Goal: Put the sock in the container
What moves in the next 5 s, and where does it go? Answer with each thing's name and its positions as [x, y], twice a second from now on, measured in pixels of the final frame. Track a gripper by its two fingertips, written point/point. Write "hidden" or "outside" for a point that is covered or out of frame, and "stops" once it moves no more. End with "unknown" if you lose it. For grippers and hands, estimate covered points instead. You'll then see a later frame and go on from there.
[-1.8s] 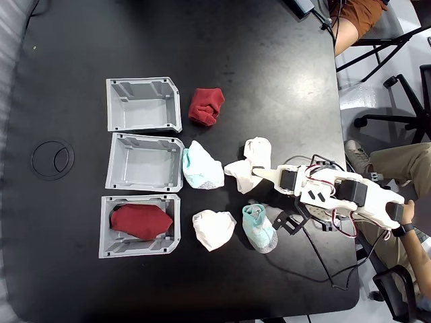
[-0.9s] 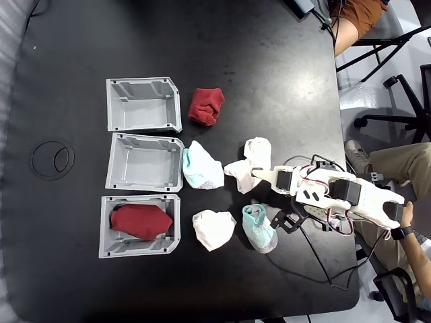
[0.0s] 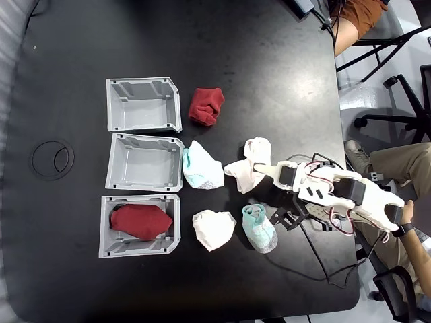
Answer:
gripper: [249, 164]/[249, 164] [261, 145]/[261, 145] [268, 141]/[268, 141] [267, 139]/[267, 139] [252, 116]/[252, 116] [223, 96]/[223, 96] [203, 84]/[206, 78] [207, 93]/[218, 67] [201, 98]/[210, 74] [200, 102]/[209, 80] [199, 101]/[200, 99]

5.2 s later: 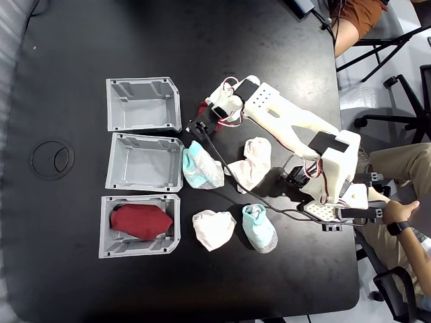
crumpled red sock: [213, 112] [218, 120] [217, 143] [204, 174] [165, 190] [147, 205] [141, 225] [145, 222] [146, 215] [143, 215] [142, 215]
gripper: [199, 101]/[200, 98] [199, 111]/[200, 109] [191, 132]/[192, 128] [193, 177]/[193, 173] [150, 196]/[149, 192] [131, 211]/[130, 207] [127, 241]/[126, 238] [128, 236]/[127, 233] [129, 222]/[129, 220] [125, 222]/[124, 219] [125, 222]/[123, 216]

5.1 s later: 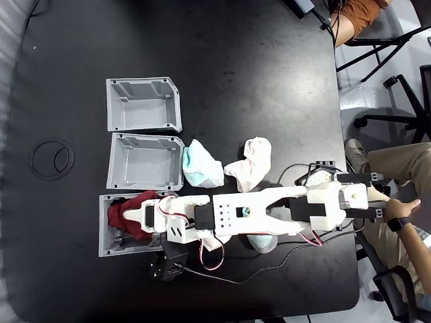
gripper: [124, 222]/[120, 210] [131, 221]/[122, 195] [154, 217]/[144, 190] [207, 224]/[204, 210] [324, 224]/[324, 224] [337, 216]/[337, 216] [320, 216]/[320, 216] [264, 182]/[264, 182] [246, 182]/[246, 182] [243, 182]/[243, 182] [243, 182]/[243, 182]

